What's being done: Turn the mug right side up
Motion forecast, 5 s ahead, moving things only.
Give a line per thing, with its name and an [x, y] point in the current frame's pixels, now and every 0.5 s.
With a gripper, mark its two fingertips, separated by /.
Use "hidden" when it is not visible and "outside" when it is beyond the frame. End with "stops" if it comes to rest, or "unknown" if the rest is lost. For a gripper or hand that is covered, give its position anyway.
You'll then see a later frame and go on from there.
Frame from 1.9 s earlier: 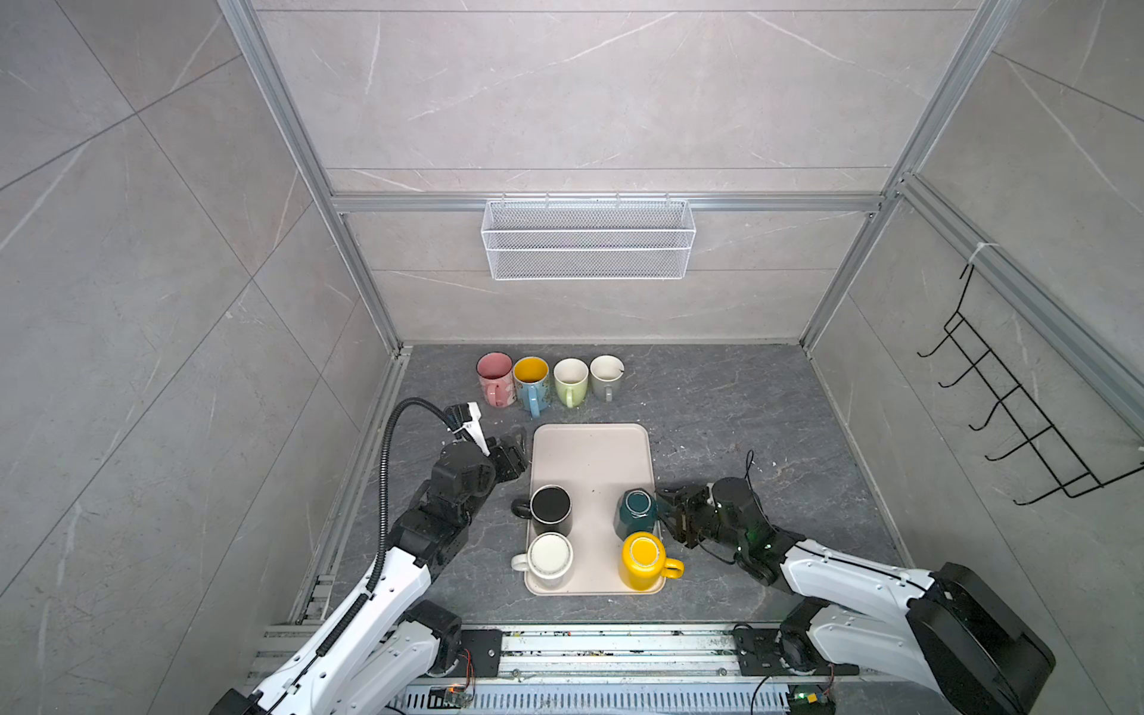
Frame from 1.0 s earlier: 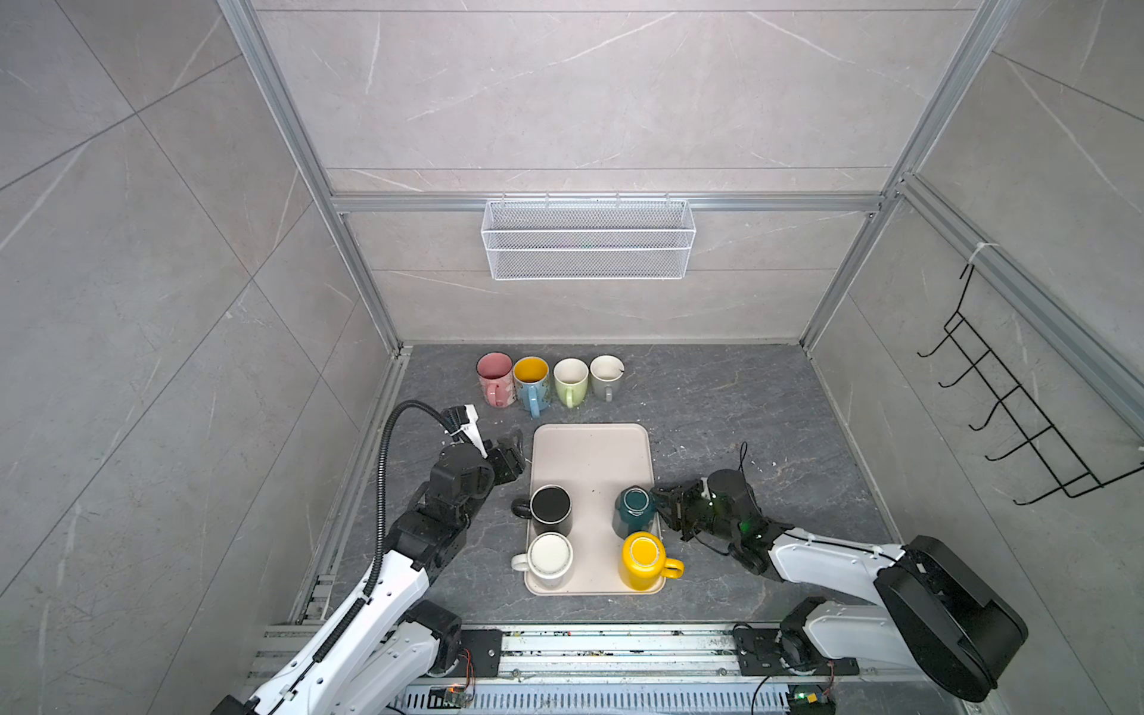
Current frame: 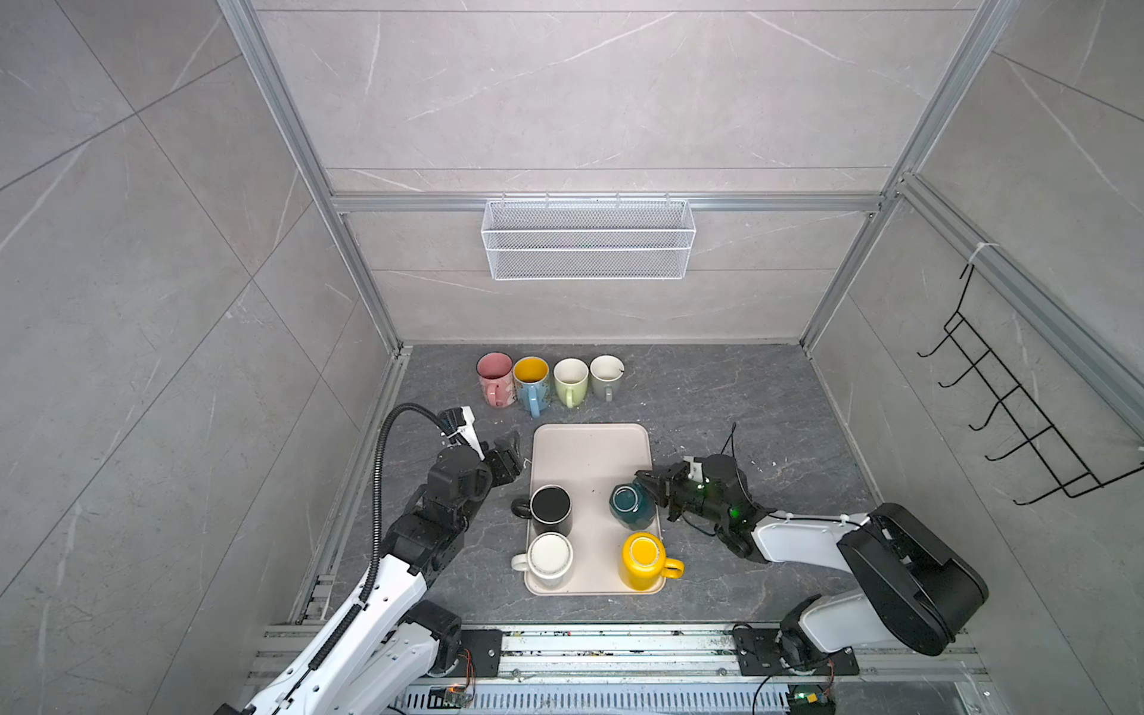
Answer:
dark teal mug: [633, 504] [639, 495] [641, 479] [647, 458] [643, 446] [636, 436] [629, 426] [623, 420] [617, 418] stops
robot's left gripper: [489, 441]/[516, 433] [489, 441]/[516, 433] [491, 437]/[518, 429] [513, 407]/[542, 406] [537, 388]/[565, 395] [565, 391]/[587, 407] [578, 408]/[595, 426] [578, 418]/[592, 434] [583, 422]/[595, 436] stops
robot's right gripper: [637, 474]/[638, 477] [636, 466]/[637, 468] [634, 450]/[636, 451] [634, 438]/[636, 437] [616, 456]/[618, 454] [612, 458]/[614, 455] [601, 449]/[602, 445] [595, 441]/[596, 438] stops

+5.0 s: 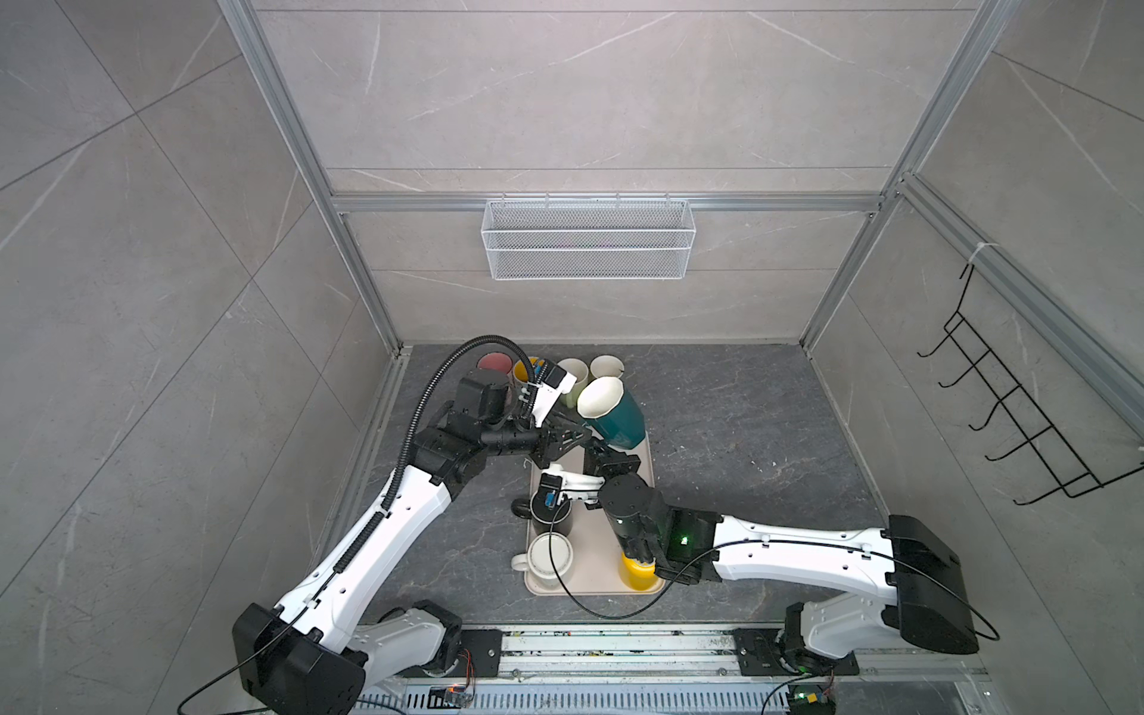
dark teal mug: [611, 413] [599, 411] [580, 413] [574, 410] [580, 407] [615, 400] [643, 392] [649, 389] stops
robot's left gripper: [588, 429]/[592, 433] [581, 429]/[585, 432] [563, 429]/[569, 432] [560, 426]/[566, 428] [566, 422]/[571, 424] [602, 411]/[607, 413] [635, 398]/[641, 400] [650, 401]/[655, 403] [649, 396]/[655, 398] [651, 387]/[657, 389] [646, 385]/[652, 386]
robot's right gripper: [589, 440]/[590, 438] [586, 455]/[593, 438] [605, 437]/[635, 411] [637, 436]/[671, 426] [660, 460]/[687, 466] [690, 455]/[708, 472] [711, 449]/[725, 468] [716, 451]/[732, 469] stops

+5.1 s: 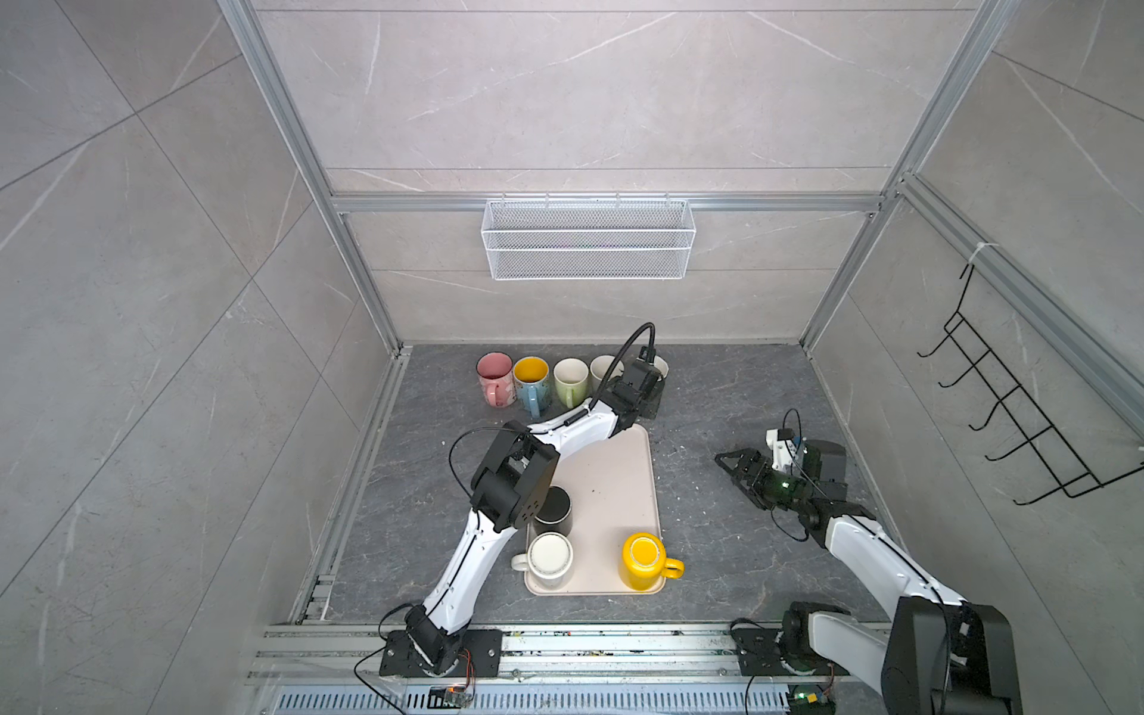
robot's left gripper: [646, 384]/[651, 386] [641, 381]/[653, 384] [631, 381]/[654, 386] [613, 354]/[641, 359] [592, 368]/[624, 375] [560, 377]/[594, 382] [545, 387]/[581, 391] [539, 389]/[577, 391] [535, 392]/[574, 394] [531, 396]/[570, 398] [528, 399]/[568, 400]
robot's right gripper: [716, 458]/[732, 477] [716, 458]/[731, 477] [715, 459]/[730, 478] [715, 461]/[731, 479] [682, 483]/[699, 501] [685, 506]/[698, 530] [693, 531]/[711, 568] [680, 535]/[698, 576] [658, 536]/[678, 579] [656, 538]/[670, 571] [654, 537]/[665, 561]

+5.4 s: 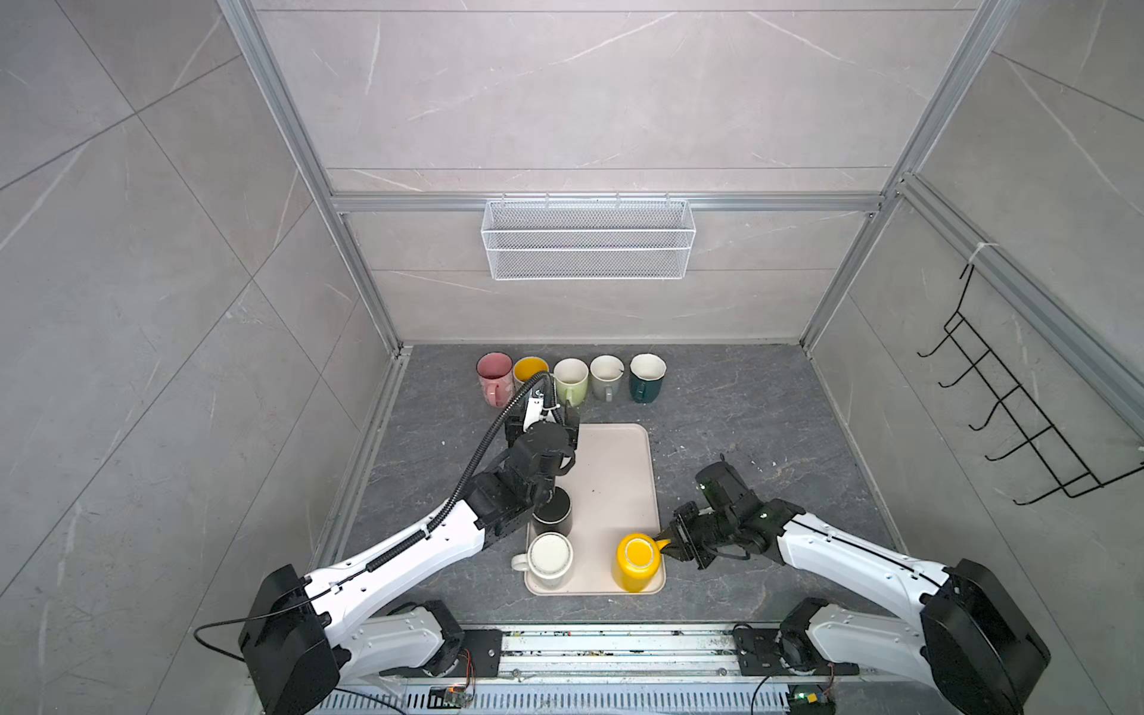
yellow mug: [638, 561] [638, 540] [638, 515] [643, 486] [654, 451] [655, 422] [646, 400] [641, 389] stops
robot's left gripper: [526, 399]/[566, 400] [525, 399]/[565, 400] [533, 399]/[570, 401] [557, 395]/[588, 399] [587, 400]/[613, 406] [596, 385]/[620, 396] [608, 375]/[630, 388] [606, 377]/[626, 389] [609, 379]/[623, 386] [613, 382]/[624, 387] [608, 389]/[619, 395]
robot's right gripper: [652, 540]/[657, 551] [648, 530]/[652, 538] [646, 479]/[651, 483] [644, 479]/[651, 479] [645, 455]/[653, 451] [640, 433]/[646, 428] [625, 413]/[630, 408] [619, 403]/[624, 399] [617, 402]/[621, 398] stops

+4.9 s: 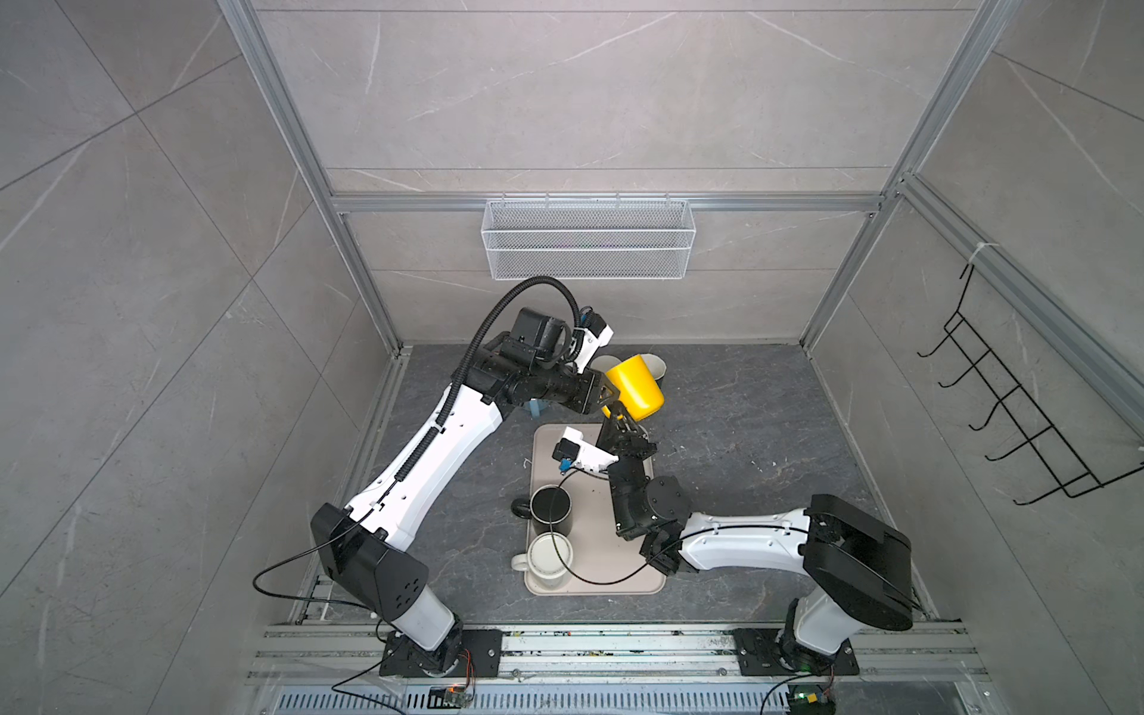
yellow mug: [635, 388] [631, 395] [613, 399] [594, 402] [576, 406] [608, 409] [640, 411] [676, 404] [686, 407] [693, 407] [694, 401]
robot's left gripper: [610, 387]/[621, 393] [607, 394]/[614, 398] [605, 397]/[611, 400] [597, 403]/[603, 405] [567, 407]/[573, 408] [579, 401]/[585, 402] [634, 409]/[640, 411] [670, 402]/[676, 405] [684, 407]/[689, 410] [691, 408]/[696, 411] [691, 401]/[696, 403]
robot's right gripper: [612, 405]/[616, 402] [608, 412]/[611, 408] [606, 415]/[609, 411] [601, 424]/[620, 404] [620, 432]/[660, 409] [668, 436]/[699, 441] [702, 439]/[717, 461] [726, 437]/[734, 463] [734, 448]/[742, 474] stops

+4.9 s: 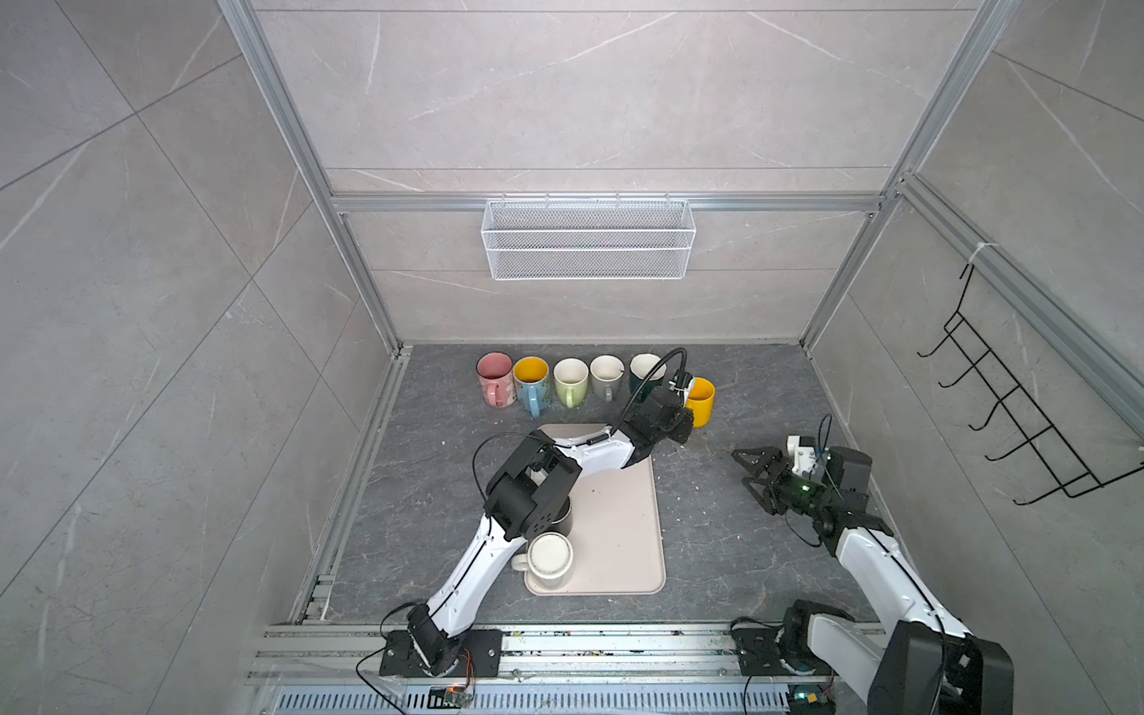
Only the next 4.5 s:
robot's left gripper: [692, 402]/[698, 404] [688, 396]/[694, 399] [683, 393]/[688, 396] [676, 386]/[693, 393] [666, 394]/[687, 404] [670, 358]/[696, 368] [630, 351]/[659, 361] [534, 378]/[565, 376] [464, 478]/[483, 460] [472, 525]/[480, 502]
robot's right gripper: [733, 453]/[742, 478] [733, 456]/[743, 481] [734, 457]/[744, 483] [734, 457]/[744, 483] [734, 457]/[744, 483] [734, 459]/[743, 485] [712, 463]/[723, 488] [658, 466]/[674, 487] [616, 456]/[636, 472] [605, 462]/[626, 477]

